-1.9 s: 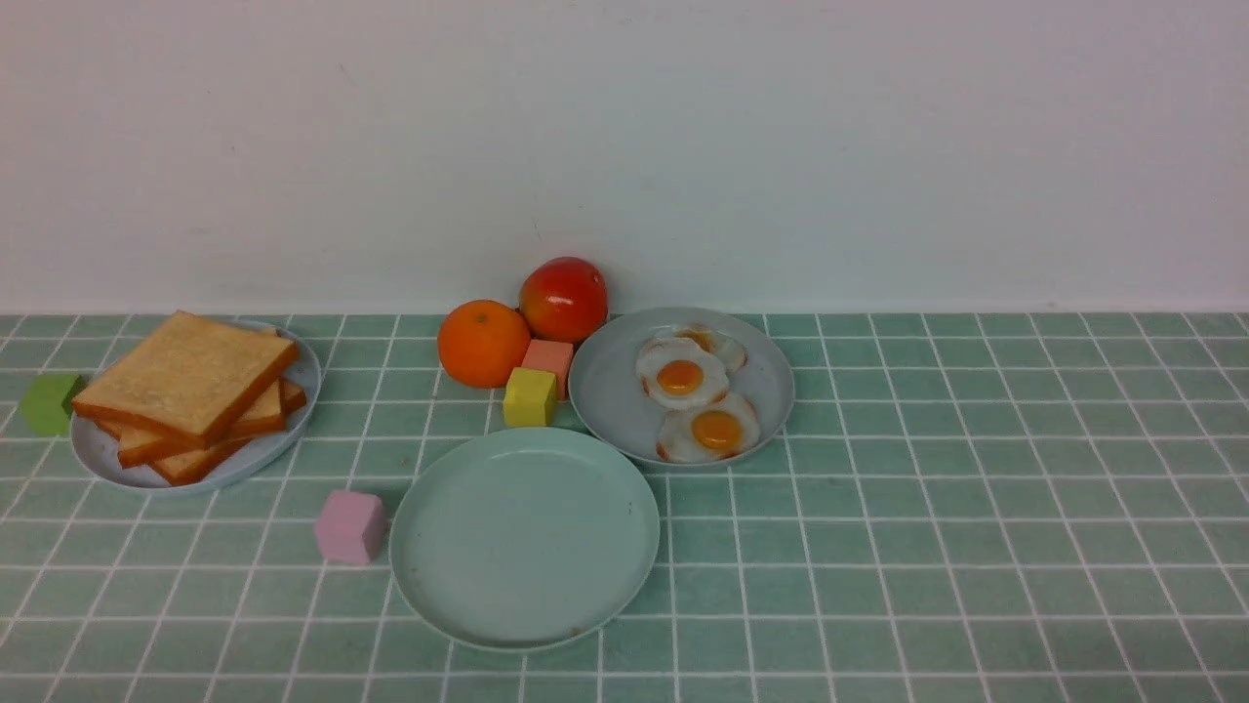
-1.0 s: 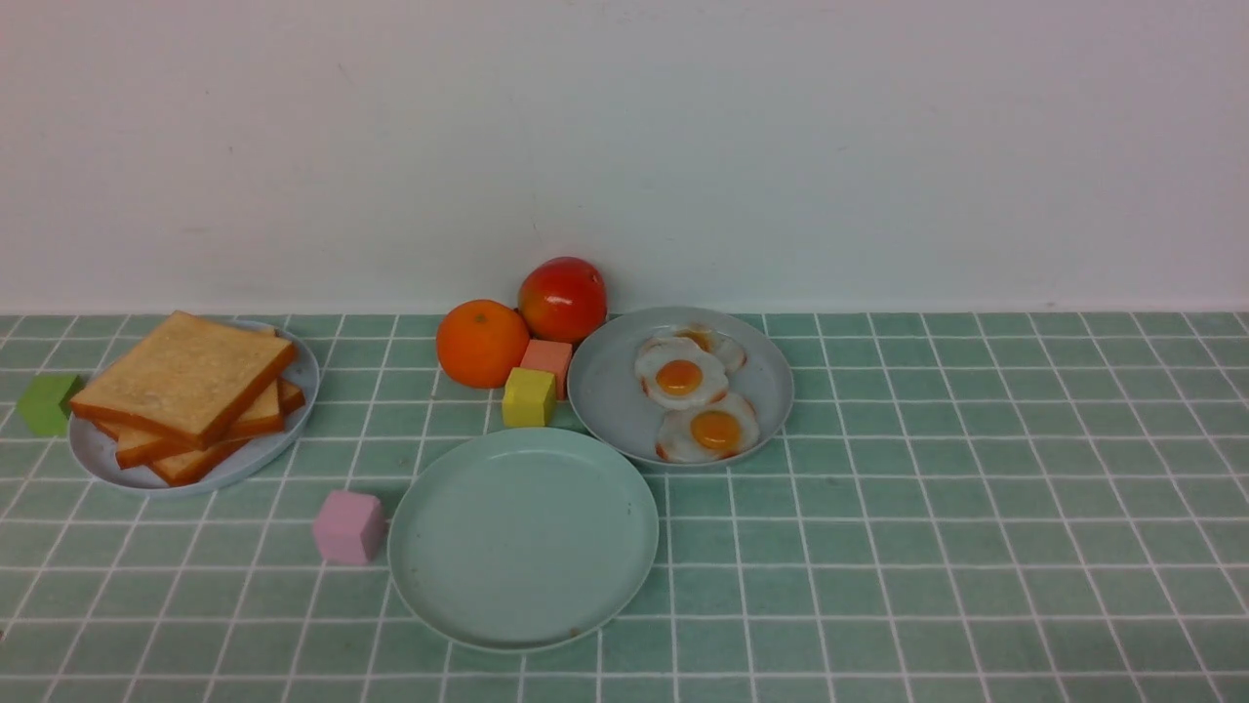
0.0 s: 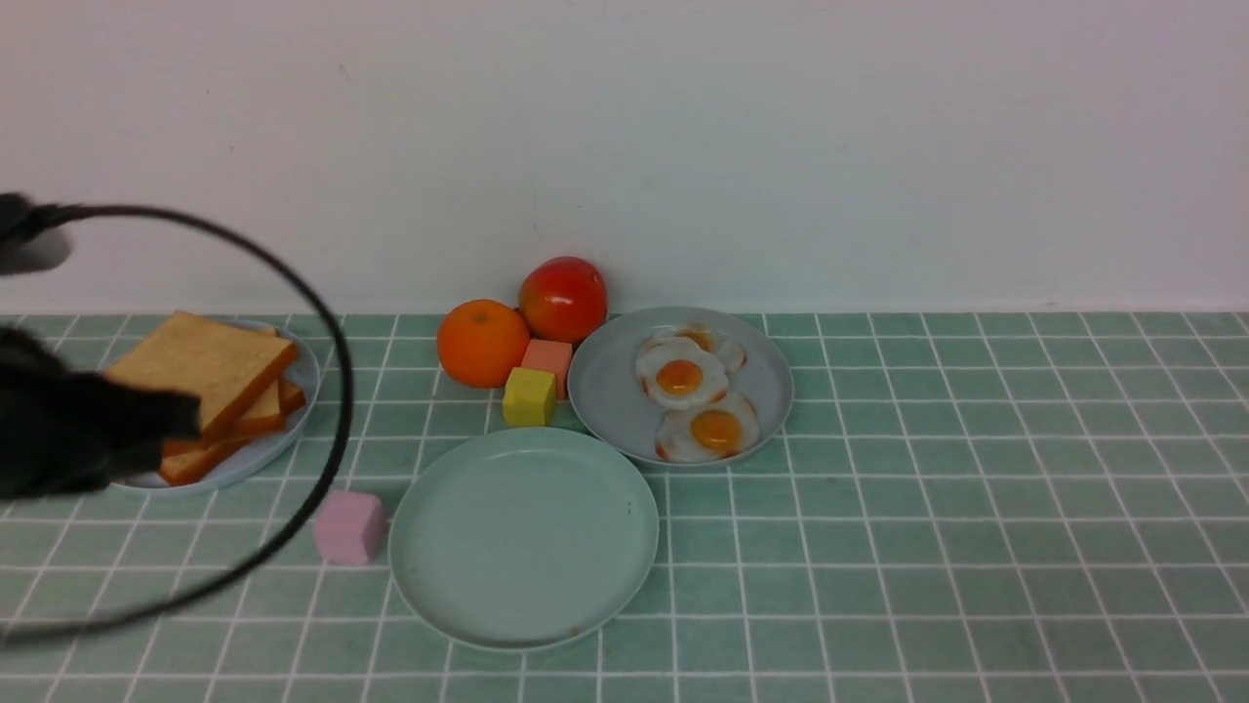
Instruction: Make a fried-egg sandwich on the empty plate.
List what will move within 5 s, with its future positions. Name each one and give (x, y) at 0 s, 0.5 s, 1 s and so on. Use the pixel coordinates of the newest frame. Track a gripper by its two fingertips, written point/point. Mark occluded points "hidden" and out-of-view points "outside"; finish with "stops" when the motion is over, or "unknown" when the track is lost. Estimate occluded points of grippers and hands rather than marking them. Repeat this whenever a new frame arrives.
toast slice: (187, 377) (183, 377) (183, 379) (164, 322) (340, 389) (516, 514) (523, 529) (529, 543) stops
robot's left gripper: (146, 452)/(146, 452) (223, 359)/(242, 363) (220, 395)/(254, 407) (212, 323)/(212, 323) (378, 393)/(378, 393) (557, 526)/(557, 527) (542, 528)/(572, 563) (458, 338)/(458, 338) (193, 564)/(193, 564) (277, 474)/(277, 474) (293, 472)/(293, 472)
robot's right gripper: outside outside outside outside outside outside outside (1014, 465)/(1046, 457) (811, 410)/(838, 413) (725, 360)/(758, 365) (699, 363)/(731, 371)

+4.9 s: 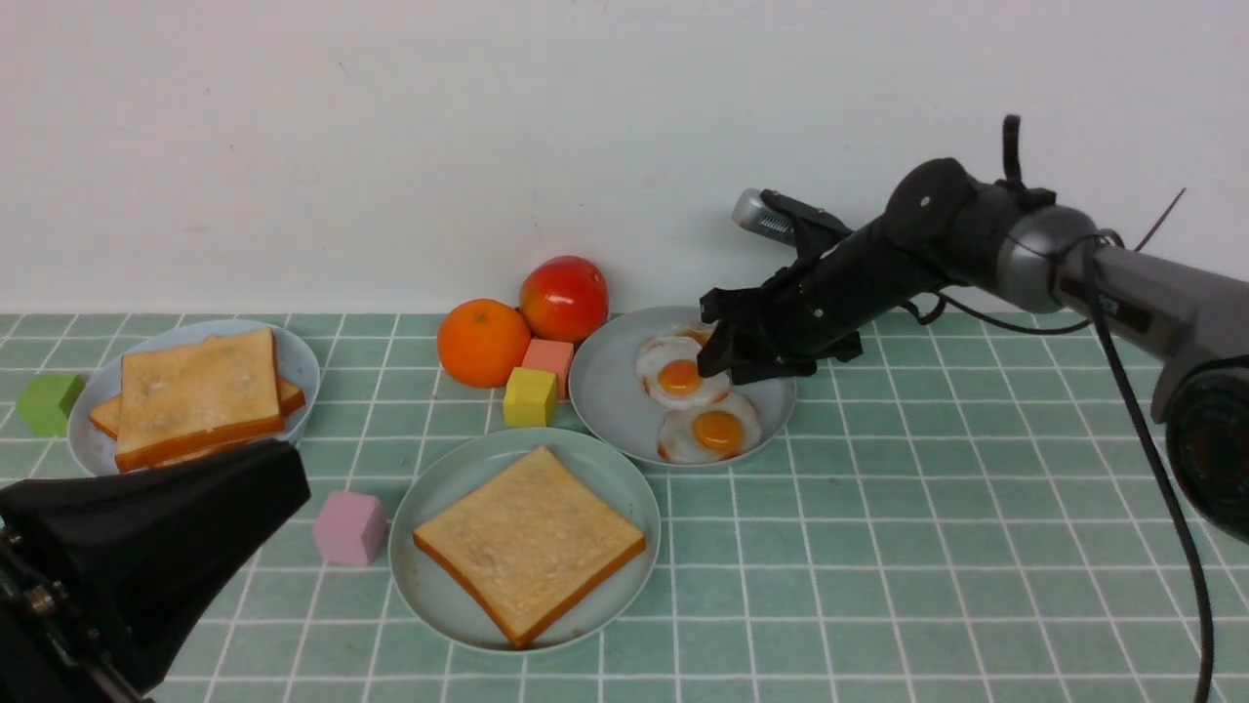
fried egg: (681, 375) (680, 374) (678, 373) (676, 373) (699, 354) (740, 322) (579, 467) (521, 531) (531, 543) stops
robot's left gripper: (293, 472)/(293, 472) (293, 472)/(293, 472) (292, 472)/(293, 472) (292, 471)/(293, 472) (292, 485)/(295, 487) (284, 559)/(288, 562) (180, 547)/(184, 548) (173, 542)/(179, 544) (184, 583)/(190, 584) (304, 470)/(304, 470) (162, 404)/(162, 404)
robot's right gripper: (700, 365)/(732, 373) (699, 360)/(730, 368) (694, 363)/(725, 372) (693, 370)/(724, 380) (701, 369)/(717, 375) (766, 291)/(772, 293) (582, 462)/(589, 463) (553, 507)/(563, 510) (654, 425)/(689, 431) (964, 432)/(966, 431) (1043, 439)/(1046, 437)

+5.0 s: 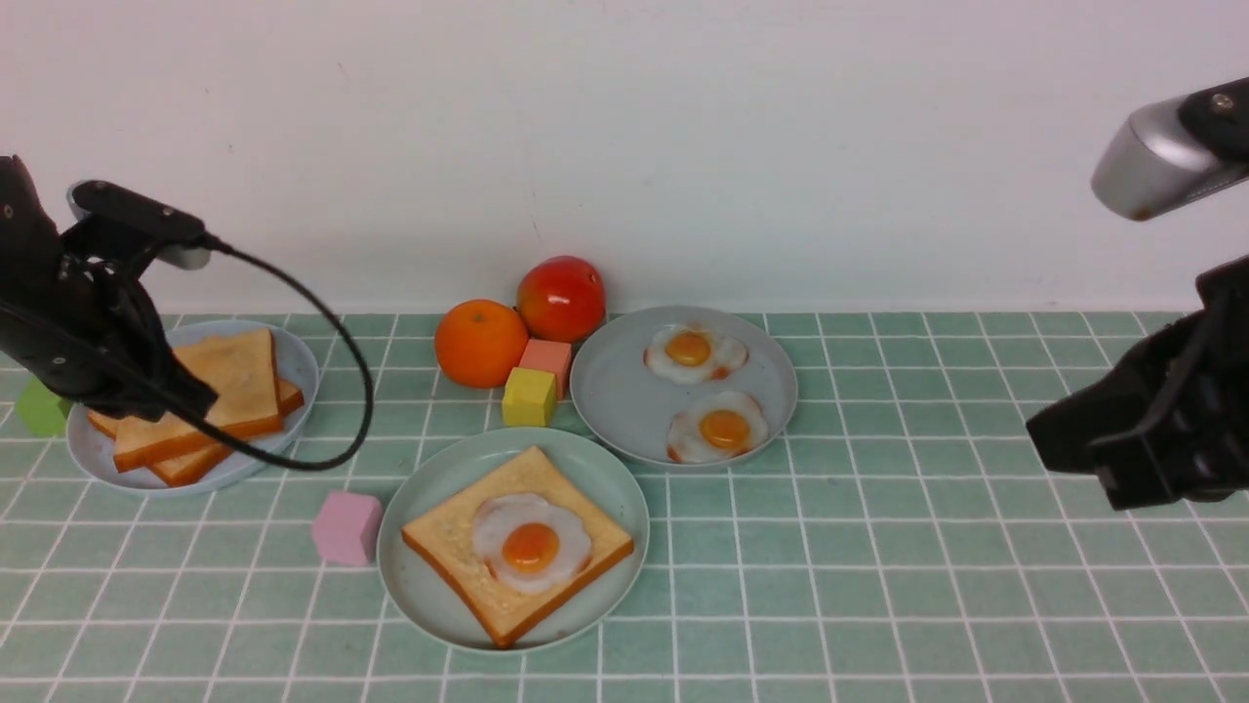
toast slice: (199, 398) (199, 398) (194, 392) (246, 412) (382, 469) (519, 527) stops
robot's left gripper: (162, 404)/(162, 404) (157, 405)/(184, 446) (181, 426)/(193, 445) (203, 384)/(209, 390) (480, 498)/(488, 505) (533, 556)/(539, 563) (524, 547)/(560, 585) (543, 394)/(556, 401) (212, 614)/(212, 614) outside outside
robot's right gripper: (1043, 439)/(1046, 437) (1043, 439)/(1047, 436) (1024, 445)/(1029, 443) (1025, 462)/(1030, 459) (1029, 476)/(1037, 472) (1034, 492)/(1043, 487) (1036, 496)/(1044, 491) (1192, 485)/(1203, 478) outside outside outside

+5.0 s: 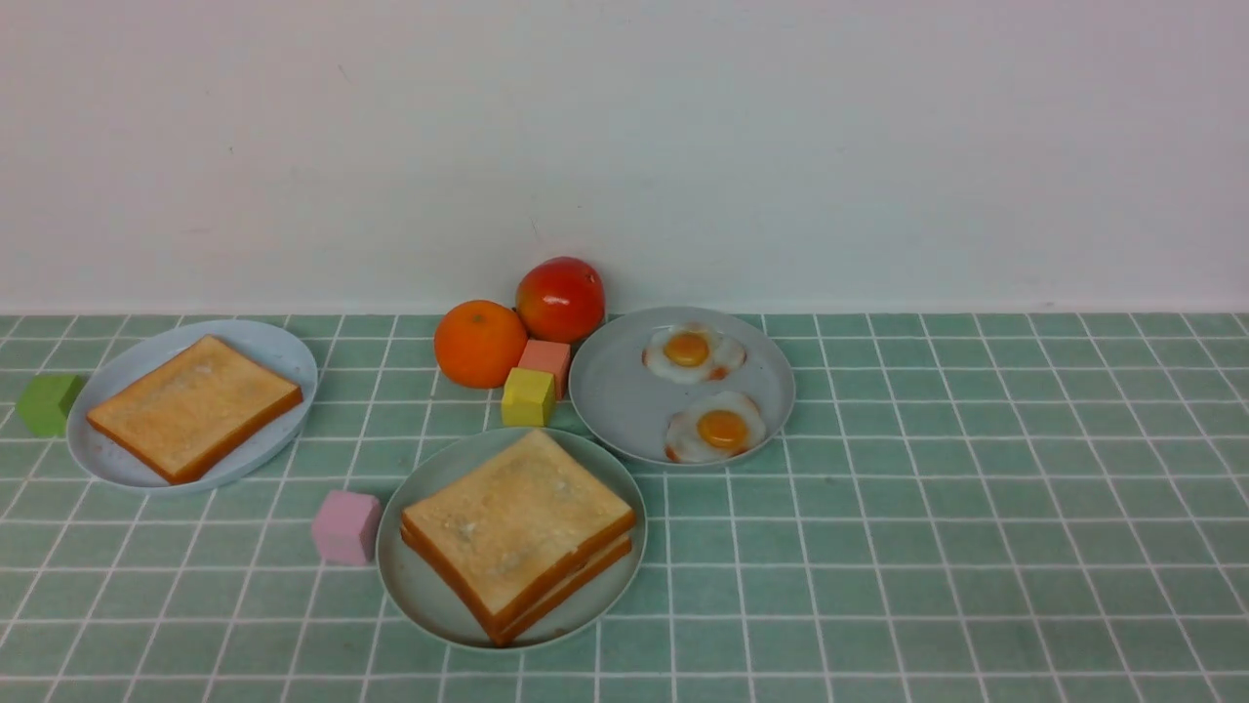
robot's left gripper: outside outside outside outside outside (22, 661)/(22, 661) outside stops

